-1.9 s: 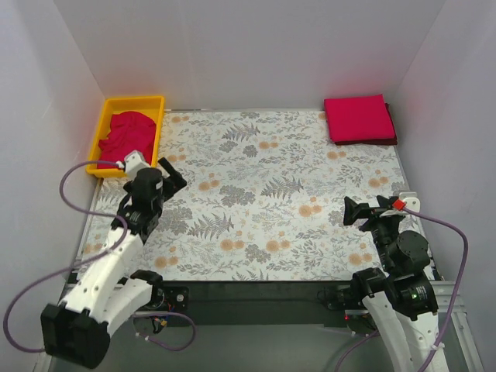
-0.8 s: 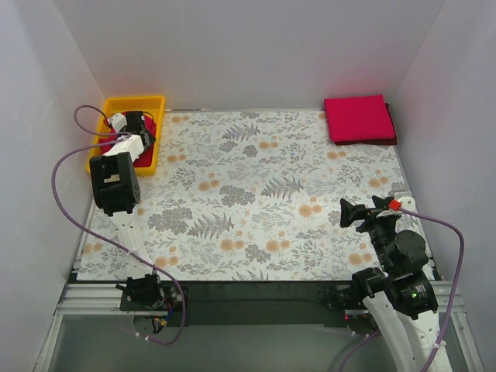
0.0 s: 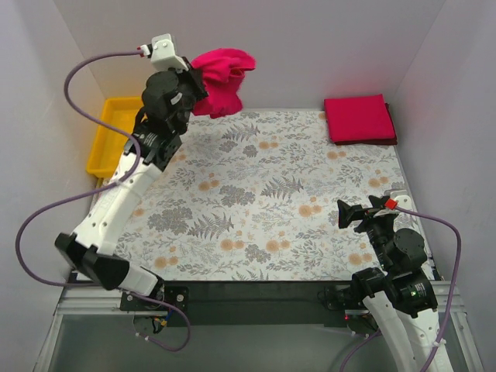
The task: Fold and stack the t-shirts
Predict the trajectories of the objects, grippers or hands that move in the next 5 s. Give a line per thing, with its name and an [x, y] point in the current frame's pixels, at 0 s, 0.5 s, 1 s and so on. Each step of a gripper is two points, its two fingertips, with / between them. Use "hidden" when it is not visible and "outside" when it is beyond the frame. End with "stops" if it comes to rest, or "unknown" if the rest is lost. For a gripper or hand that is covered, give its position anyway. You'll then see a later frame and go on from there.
red t-shirt: [219, 81] [241, 142] [263, 203] [263, 205] [263, 205] [263, 205] [264, 205] [276, 200] [277, 151] [269, 171] [266, 183]
robot's left gripper: [195, 70]/[199, 69] [184, 175]/[208, 171] [206, 216]/[228, 213] [215, 220]/[236, 217] [219, 213]/[241, 211] [220, 218]/[240, 216] [225, 220]/[245, 217] [242, 202]/[244, 202] [236, 94]/[258, 94] [202, 183]/[227, 179] [225, 229]/[249, 228]
robot's right gripper: [339, 199]/[368, 195] [326, 203]/[352, 197] [305, 211]/[324, 211] [296, 200]/[311, 201] [294, 192]/[307, 194] [298, 185]/[298, 185] [314, 150]/[314, 150] [332, 148]/[332, 148] [335, 137]/[335, 137] [257, 234]/[260, 232] [289, 188]/[298, 187]

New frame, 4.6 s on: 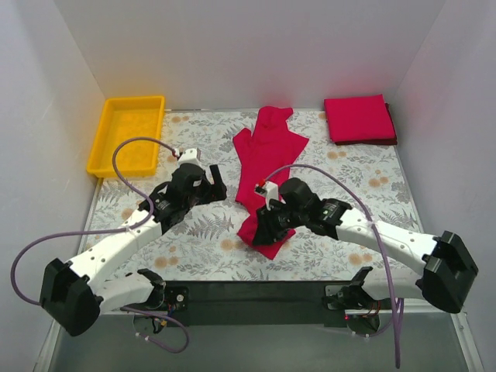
red t-shirt: [266, 183] [266, 183] [266, 183] [265, 183] [270, 183] [279, 186] [275, 192] [284, 200] [283, 196] [278, 187] [273, 178]
robot's left gripper: [202, 191]/[227, 187] [230, 231]/[254, 230] [236, 229]/[256, 229] [238, 228]/[247, 228] [229, 218]/[231, 218] [207, 196]/[209, 196] [186, 201]/[189, 200] [187, 213]/[202, 207] [203, 231]/[209, 229] [204, 231]/[208, 230] [193, 231]/[207, 227]
robot's right gripper: [252, 242]/[257, 238] [295, 183]/[304, 182] [300, 159]/[307, 161] [294, 146]/[298, 148] [316, 169]/[316, 169] [349, 183]/[349, 183] [358, 193]/[358, 193] [337, 198]/[344, 200] [296, 201]/[300, 201] [275, 166]/[278, 167] [275, 161]/[287, 160]

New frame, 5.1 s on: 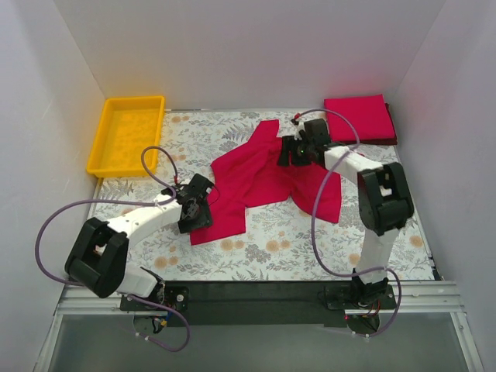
robot's left gripper: [192, 231]/[207, 226] [183, 235]/[200, 229] [185, 239]/[198, 234] [196, 236]/[198, 236] [191, 223]/[193, 222] [183, 212]/[185, 212] [177, 207]/[178, 206] [174, 205]/[175, 204] stops
robot's right gripper: [277, 163]/[290, 162] [307, 200]/[329, 200] [316, 213]/[340, 213] [319, 213]/[343, 213] [331, 218]/[350, 221] [331, 221]/[343, 224] [340, 219]/[340, 219] [342, 220]/[353, 224] [340, 221]/[352, 225] [342, 213]/[353, 217] [340, 218]/[351, 222]

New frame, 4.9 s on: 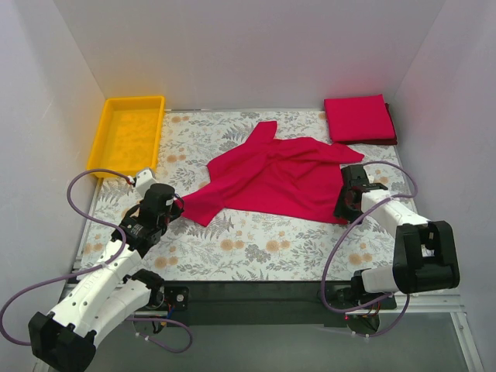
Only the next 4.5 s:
red t-shirt: [278, 177] [278, 177] [262, 163] [248, 145] [251, 184] [254, 226] [256, 216] [258, 204] stops
robot's left gripper: [175, 204]/[176, 203] [175, 204]/[176, 203] [178, 196]/[179, 195] [132, 109]/[134, 108] [6, 117]/[8, 116] [150, 102]/[153, 102] [184, 139]/[186, 139] [189, 138]/[190, 137] [201, 127]/[202, 127] [193, 122]/[195, 121]
robot's right gripper: [340, 218]/[351, 221] [341, 219]/[345, 220] [343, 209]/[343, 209] [359, 133]/[359, 133] [411, 122]/[411, 122] [359, 131]/[359, 131] [337, 154]/[337, 154] [338, 147]/[338, 147] [342, 144]/[342, 144] [345, 144]/[345, 144]

